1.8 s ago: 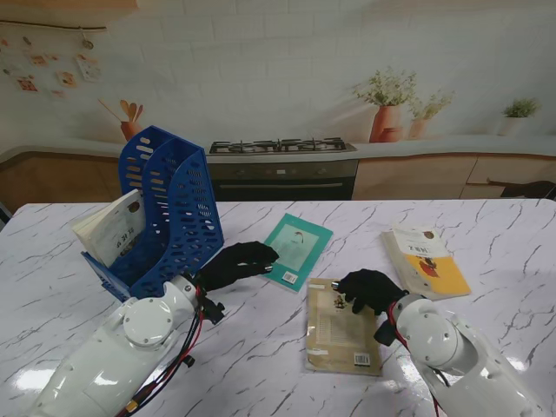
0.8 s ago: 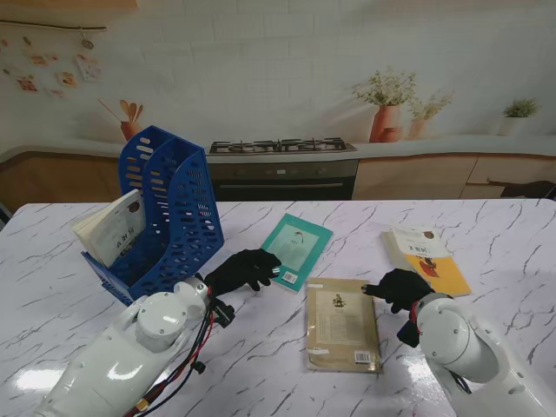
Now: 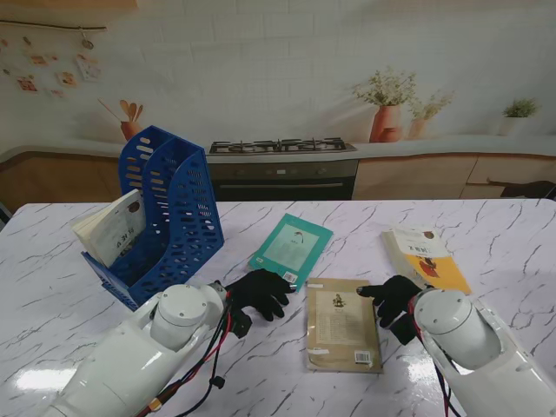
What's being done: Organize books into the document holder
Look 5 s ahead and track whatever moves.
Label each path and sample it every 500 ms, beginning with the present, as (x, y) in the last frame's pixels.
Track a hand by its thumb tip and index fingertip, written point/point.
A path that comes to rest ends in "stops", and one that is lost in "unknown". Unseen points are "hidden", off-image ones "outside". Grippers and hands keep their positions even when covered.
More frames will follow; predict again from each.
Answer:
tan paperback book: (342, 325) (342, 325) (341, 325) (337, 324) (332, 321) (334, 318) (342, 315) (351, 311) (343, 303) (335, 295) (334, 291)
left robot hand: (295, 288)/(288, 301) (304, 297)/(295, 316) (311, 297)/(303, 319) (313, 297)/(305, 320) (313, 297)/(307, 319) (313, 296)/(308, 313) (309, 292)/(306, 296) (304, 288)/(304, 279) (304, 271)/(306, 258) (305, 258)/(308, 241) (312, 264)/(311, 241)
right robot hand: (357, 290)/(374, 302) (357, 293)/(374, 304) (354, 290)/(371, 304) (358, 289)/(369, 303) (357, 289)/(363, 304) (354, 289)/(361, 300) (352, 290)/(361, 290) (351, 290)/(361, 280) (340, 280)/(350, 263) (330, 270)/(340, 248) (327, 266)/(336, 243)

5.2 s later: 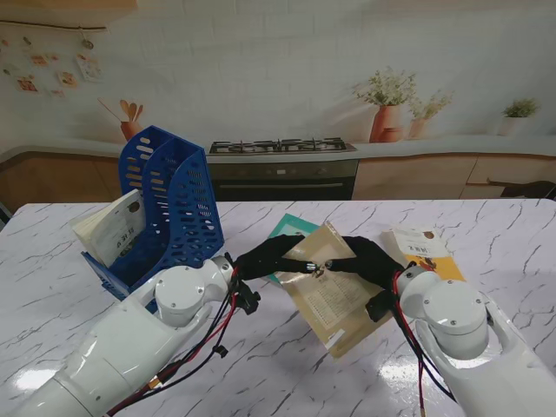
tan paperback book: (334, 289) (332, 288) (328, 286) (301, 273) (270, 259) (219, 242) (168, 231) (133, 226) (107, 215) (87, 207) (96, 201)
left robot hand: (315, 267)/(313, 241) (316, 268)/(314, 242) (314, 269)/(313, 243) (291, 259)/(287, 232) (262, 247)/(257, 218) (214, 231)/(206, 201) (163, 219)/(152, 190) (128, 213)/(115, 184) (104, 201)/(90, 172) (85, 190)/(72, 162) (97, 184)/(80, 156)
right robot hand: (326, 264)/(334, 242) (323, 262)/(333, 239) (321, 257)/(334, 235) (336, 240)/(343, 235) (347, 227)/(351, 237) (346, 228)/(350, 238) (347, 229)/(351, 239) (348, 229)/(352, 239) (347, 230)/(351, 240) (345, 231)/(349, 242) (343, 234)/(347, 245)

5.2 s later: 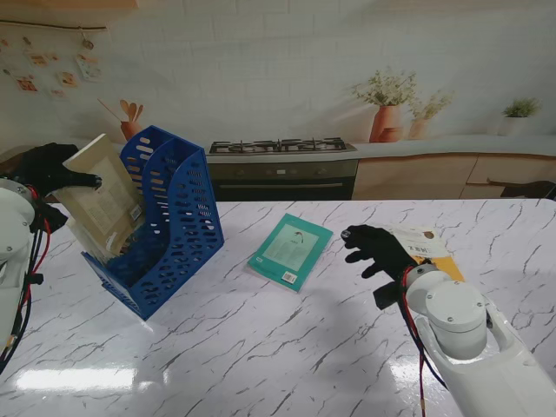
tan paperback book: (100, 199) (106, 208) (113, 222) (115, 227) (115, 231) stops
left robot hand: (101, 182)/(83, 154) (109, 194)/(96, 166) (120, 213)/(104, 182) (123, 214)/(110, 186) (122, 208)/(112, 188) (129, 203)/(122, 188) (174, 200)/(168, 179) (219, 197)/(215, 170) (260, 200)/(257, 169) (287, 230)/(289, 208) (280, 248)/(283, 230)
right robot hand: (342, 235)/(346, 246) (342, 236)/(347, 248) (343, 237)/(347, 249) (344, 237)/(347, 249) (345, 237)/(348, 249) (347, 237)/(350, 249) (352, 237)/(354, 249) (357, 237)/(359, 249) (362, 237)/(364, 249) (369, 242)/(372, 253) (372, 245)/(376, 250)

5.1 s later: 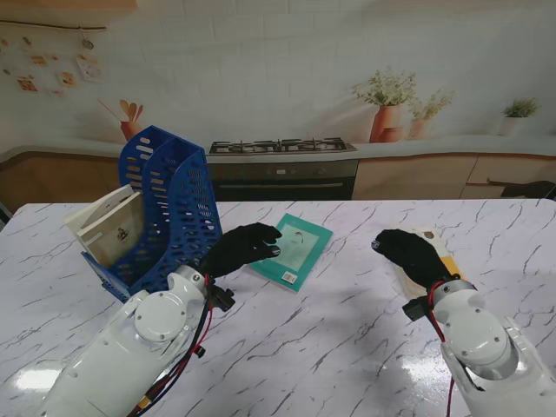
yellow and white book: (426, 264) (426, 264) (426, 264) (423, 267) (412, 277) (389, 297) (365, 323) (354, 340) stops
left robot hand: (279, 251)/(281, 235) (273, 257)/(275, 242) (269, 263)/(271, 248) (268, 264)/(271, 250) (267, 263)/(270, 250) (266, 264)/(269, 251) (265, 265)/(268, 253) (265, 265)/(268, 254) stops
right robot hand: (373, 245)/(377, 249) (389, 232)/(393, 237) (401, 231)/(405, 236) (398, 255)/(402, 259) (389, 276)/(393, 280) (366, 298)/(370, 303) (344, 325)/(349, 329) (347, 322)/(350, 328) (363, 313)/(362, 323) (369, 317)/(369, 331) (369, 320)/(370, 337)

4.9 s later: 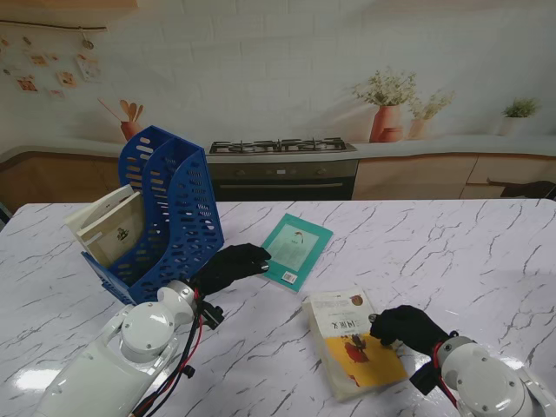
yellow and white book: (354, 343) (344, 346) (340, 347) (339, 348) (339, 348) (339, 348) (338, 348) (324, 343) (311, 341) (309, 344) (317, 342)
left robot hand: (268, 267)/(271, 256) (268, 266)/(271, 255) (271, 272)/(275, 262) (278, 276)/(271, 283) (288, 283)/(279, 299) (301, 295)/(289, 315) (303, 296)/(292, 317) (308, 298)/(299, 319) (308, 296)/(297, 319) (302, 306)/(300, 306) (304, 306)/(303, 291)
right robot hand: (371, 318)/(372, 334) (360, 330)/(361, 350) (363, 321)/(364, 338) (365, 303)/(376, 316) (358, 300)/(372, 313) (350, 299)/(364, 314) (344, 296)/(362, 313) (339, 291)/(351, 313) (333, 292)/(341, 313) (331, 294)/(338, 312) (331, 299)/(344, 302)

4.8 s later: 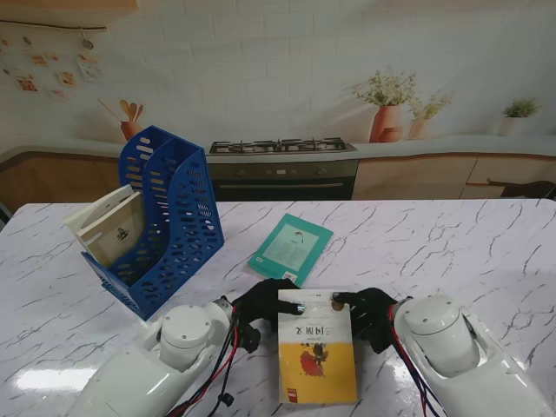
yellow and white book: (316, 346) (320, 335) (330, 329) (341, 327) (343, 321) (340, 317) (338, 316) (332, 309) (317, 303) (278, 270) (223, 238)
left robot hand: (303, 309)/(302, 295) (305, 300)/(303, 282) (308, 293)/(307, 273) (306, 276)/(311, 256) (309, 277)/(316, 260) (309, 284)/(309, 262) (309, 287)/(308, 263) (308, 283)/(305, 259) (301, 281)/(299, 257) (263, 248)/(258, 225) (213, 217)/(204, 192)
right robot hand: (333, 297)/(345, 308) (328, 303)/(343, 290) (331, 293)/(344, 275) (333, 290)/(346, 269) (331, 283)/(343, 261) (329, 279)/(340, 256) (327, 278)/(339, 255) (325, 274)/(338, 250) (336, 244)/(340, 247) (346, 238)/(350, 247) (352, 239)/(355, 248)

